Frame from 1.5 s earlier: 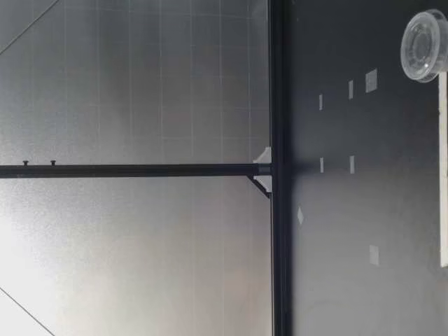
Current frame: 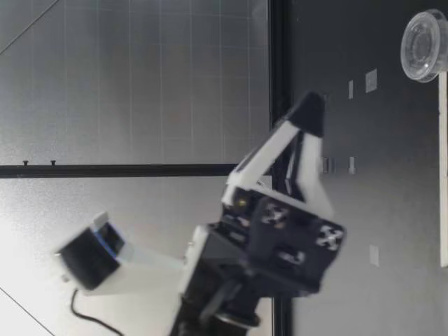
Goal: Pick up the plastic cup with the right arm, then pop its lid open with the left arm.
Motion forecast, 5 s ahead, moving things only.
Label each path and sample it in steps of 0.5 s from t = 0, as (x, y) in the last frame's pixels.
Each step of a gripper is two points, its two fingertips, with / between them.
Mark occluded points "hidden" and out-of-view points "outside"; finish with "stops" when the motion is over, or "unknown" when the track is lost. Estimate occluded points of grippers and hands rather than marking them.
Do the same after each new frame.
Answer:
clear plastic cup: (428, 45) (428, 45) (428, 45) (428, 45) (430, 44) (433, 43) (433, 44) (426, 48) (183, 15) (209, 73) (248, 75)
clear plastic lid: (421, 46) (421, 46) (421, 46) (421, 46) (426, 49) (433, 53) (433, 54) (424, 52) (167, 14) (198, 75) hidden
left gripper: (316, 93)/(311, 97) (361, 71)/(354, 76) (386, 66)/(380, 70) (404, 63)/(397, 68) (417, 59)/(410, 64) (426, 58)/(420, 63) (428, 57)/(421, 62) (410, 66)/(404, 71) (283, 145)/(307, 151) (188, 130)/(275, 137) (150, 128)/(238, 130)
right gripper: outside outside (446, 8)/(425, 17) (447, 19)/(428, 27) (447, 26)/(429, 36) (447, 31)/(431, 41) (447, 36)/(434, 45) (447, 36)/(430, 42) (206, 15)/(209, 29) (239, 87)/(232, 94) (282, 90)/(272, 92)

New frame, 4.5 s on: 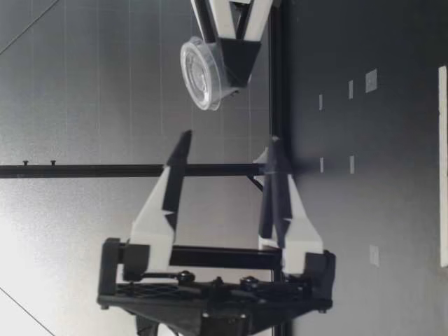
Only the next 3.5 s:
clear plastic cup: (209, 73) (248, 75) (287, 78) (249, 72) (160, 63) (171, 68) stops
left gripper: (188, 130)/(275, 137) (150, 128)/(238, 130) (111, 125)/(200, 123) (132, 141)/(182, 138) (207, 166)/(195, 168) (226, 165)/(209, 169) (230, 165)/(211, 169) (230, 165)/(211, 169)
right gripper: (239, 87)/(232, 94) (282, 90)/(272, 92) (324, 93)/(311, 91) (282, 92)/(275, 91) (186, 90)/(190, 95) (195, 94)/(200, 99) stops

